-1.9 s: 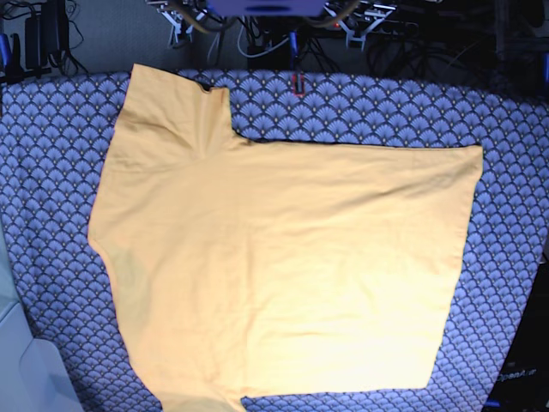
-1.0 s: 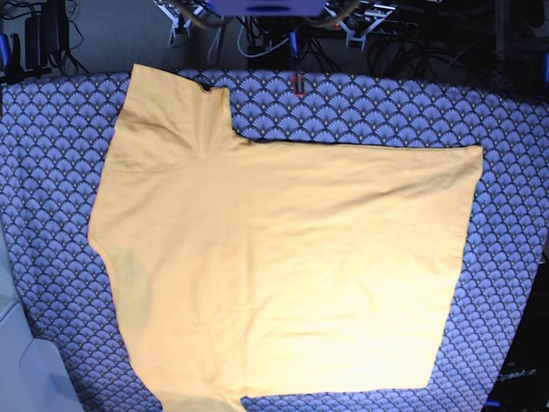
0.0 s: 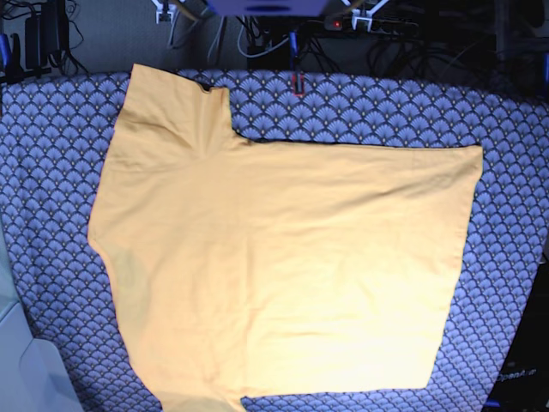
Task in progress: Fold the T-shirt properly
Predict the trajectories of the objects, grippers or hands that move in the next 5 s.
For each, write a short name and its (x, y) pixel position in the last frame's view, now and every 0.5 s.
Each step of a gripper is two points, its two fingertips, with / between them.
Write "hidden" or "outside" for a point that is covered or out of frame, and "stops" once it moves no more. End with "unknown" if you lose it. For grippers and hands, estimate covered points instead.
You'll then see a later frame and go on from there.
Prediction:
robot's left gripper: outside outside outside outside outside outside (446, 20)/(446, 20) (456, 58)/(456, 58) (481, 81)/(470, 82) (496, 92)/(467, 93) (501, 94)/(473, 95)
robot's right gripper: outside outside outside outside outside (102, 7)/(100, 7) (128, 72)/(127, 72) (147, 110)/(146, 110) (163, 106)/(148, 108) (147, 111)/(130, 112) (149, 100)/(134, 100)

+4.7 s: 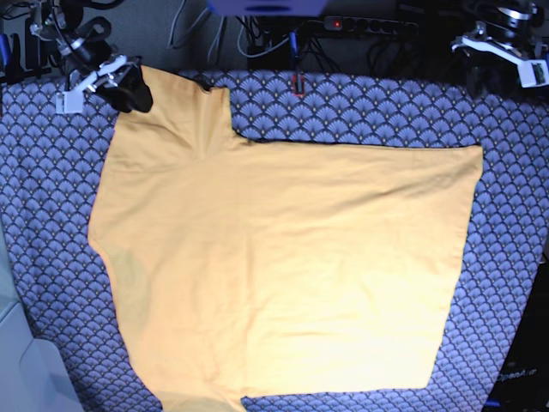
robot's left gripper: (500, 94)/(471, 96) (501, 94)/(473, 95) (502, 97)/(473, 99) (504, 105)/(475, 107) (512, 106)/(484, 108) (512, 106)/(483, 109) (512, 106)/(483, 109) (512, 106)/(483, 109) (513, 110)/(484, 114) (515, 142)/(486, 146) (497, 157)/(473, 165)
robot's right gripper: (148, 110)/(133, 111) (142, 101)/(127, 101) (143, 100)/(128, 101) (144, 101)/(133, 101) (141, 102)/(132, 102) (148, 102)/(139, 102) (149, 97)/(144, 97) (137, 95)/(136, 95) stops

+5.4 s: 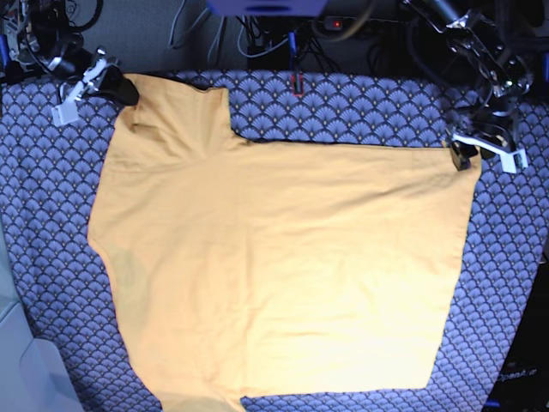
yellow T-shirt: (269, 256) (269, 256) (269, 256) (269, 256) (270, 253) (272, 239) (274, 231) (276, 215) (276, 219) (277, 243) (279, 258)
robot's left gripper: (481, 160)/(457, 168) (482, 160)/(458, 168) (488, 153)/(466, 163) (476, 159)/(467, 163) (469, 145)/(468, 146) (479, 132)/(478, 133) (489, 123)/(488, 123) (495, 109)/(494, 110) (495, 121)/(494, 121) (500, 167)/(498, 167) (500, 197)/(499, 197)
robot's right gripper: (133, 98)/(132, 98) (135, 100)/(134, 100) (135, 101)/(134, 101) (135, 101)/(134, 101) (136, 100)/(135, 100) (123, 85)/(122, 85) (120, 80)/(118, 81) (94, 77)/(92, 77) (92, 95)/(91, 95) (80, 149)/(78, 150) (84, 200)/(82, 201)

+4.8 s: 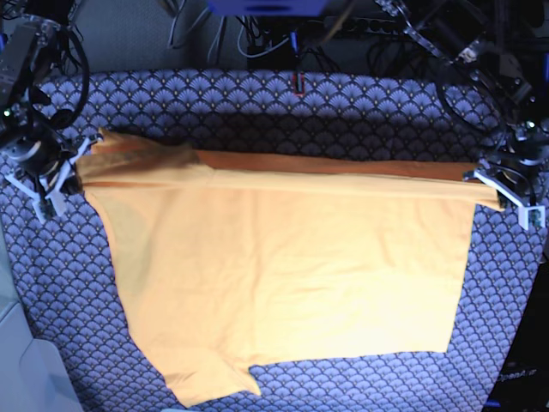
robot's left gripper: (504, 202)/(503, 202) (498, 194)/(497, 194) (497, 203)/(496, 203) (486, 229)/(484, 229) (483, 238)/(482, 238) (497, 241)/(471, 242) (499, 239)/(466, 240) (495, 228)/(462, 228) (462, 231)/(429, 228) (471, 210)/(440, 214) (465, 201)/(434, 206)
robot's right gripper: (78, 185)/(76, 186) (94, 222)/(92, 223) (108, 248)/(106, 249) (102, 254)/(101, 255) (105, 261)/(103, 262) (107, 259)/(106, 260) (105, 264)/(103, 265) (116, 249)/(95, 262) (104, 237)/(82, 249) (105, 229)/(83, 241) (105, 229)/(84, 241)

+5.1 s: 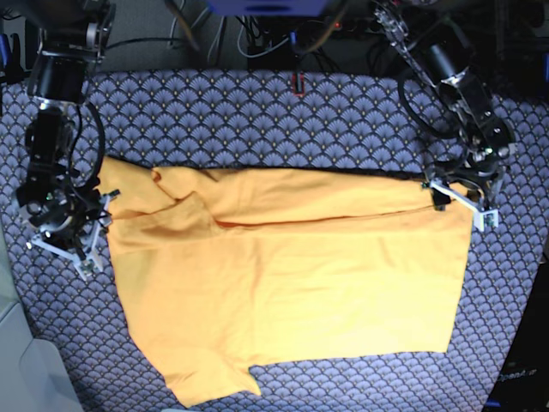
robot's left gripper: (465, 201)/(434, 206) (456, 210)/(434, 215) (445, 216)/(444, 216) (452, 249)/(451, 249) (463, 240)/(462, 240) (458, 243)/(457, 243) (465, 232)/(450, 238) (472, 227)/(457, 233) (456, 210)/(456, 210) (450, 224)/(450, 224) (470, 261)/(470, 261)
robot's right gripper: (105, 229)/(83, 241) (106, 221)/(85, 233) (102, 222)/(81, 234) (102, 222)/(81, 234) (102, 222)/(81, 234) (102, 222)/(81, 234) (102, 222)/(81, 234) (102, 222)/(81, 234) (102, 222)/(81, 234) (102, 219)/(80, 231) (97, 205)/(75, 217)

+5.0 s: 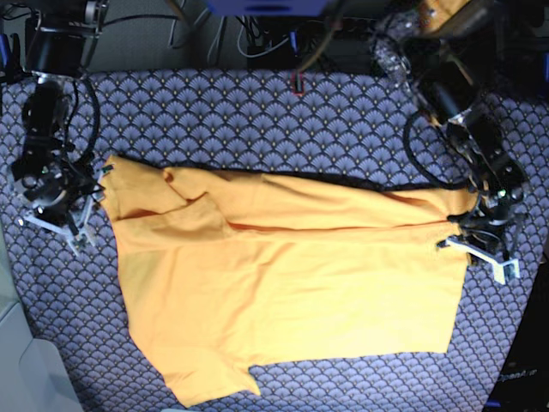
robot's left gripper: (470, 261)/(470, 261) (441, 223)/(441, 223) (421, 224)/(421, 224) (417, 264)/(417, 264) (414, 258)/(413, 258) (404, 231)/(404, 231) (409, 240)/(408, 240) (481, 289)/(481, 289) (475, 233)/(475, 233) (510, 195)/(507, 194) (535, 186)/(503, 182)
robot's right gripper: (97, 205)/(75, 217) (93, 210)/(71, 222) (93, 208)/(71, 220) (93, 208)/(72, 220) (93, 202)/(71, 215) (93, 202)/(71, 215) (93, 202)/(71, 215) (94, 201)/(72, 214) (82, 192)/(60, 205) (88, 175)/(57, 186) (110, 169)/(78, 180)

